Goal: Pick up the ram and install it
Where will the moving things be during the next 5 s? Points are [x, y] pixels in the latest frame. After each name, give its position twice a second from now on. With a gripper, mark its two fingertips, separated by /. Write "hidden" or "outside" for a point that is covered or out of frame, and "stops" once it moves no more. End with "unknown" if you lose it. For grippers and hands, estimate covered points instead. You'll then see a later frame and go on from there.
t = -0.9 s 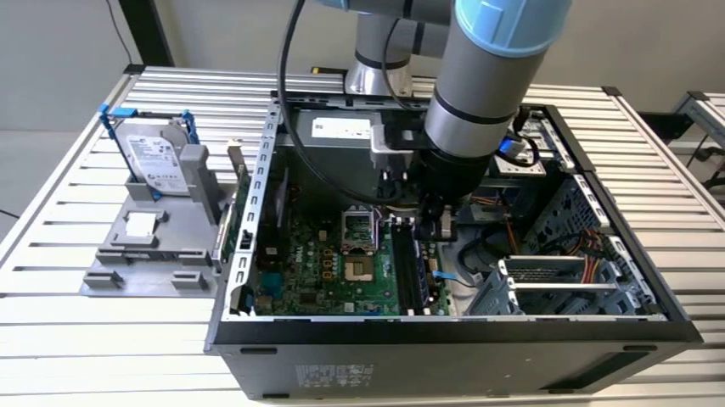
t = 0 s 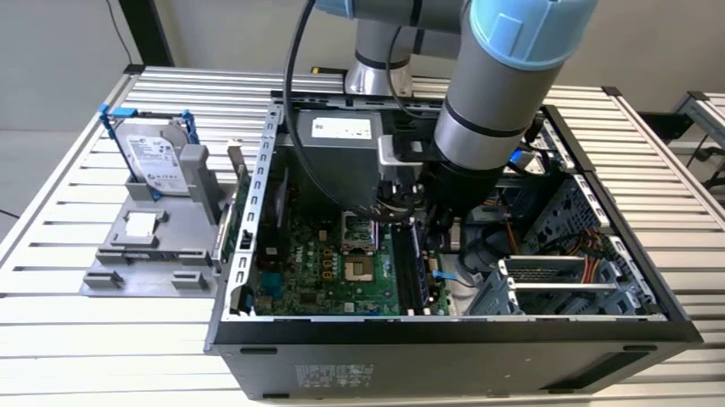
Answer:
gripper: [429, 245]/[429, 245] [427, 249]/[427, 249] [426, 251]/[426, 251] [426, 254]/[426, 254] [425, 259]/[425, 259] [423, 262]/[423, 262] [424, 260]/[424, 260] [427, 251]/[427, 251] [431, 241]/[431, 241] [435, 231]/[435, 231] [436, 228]/[436, 228]

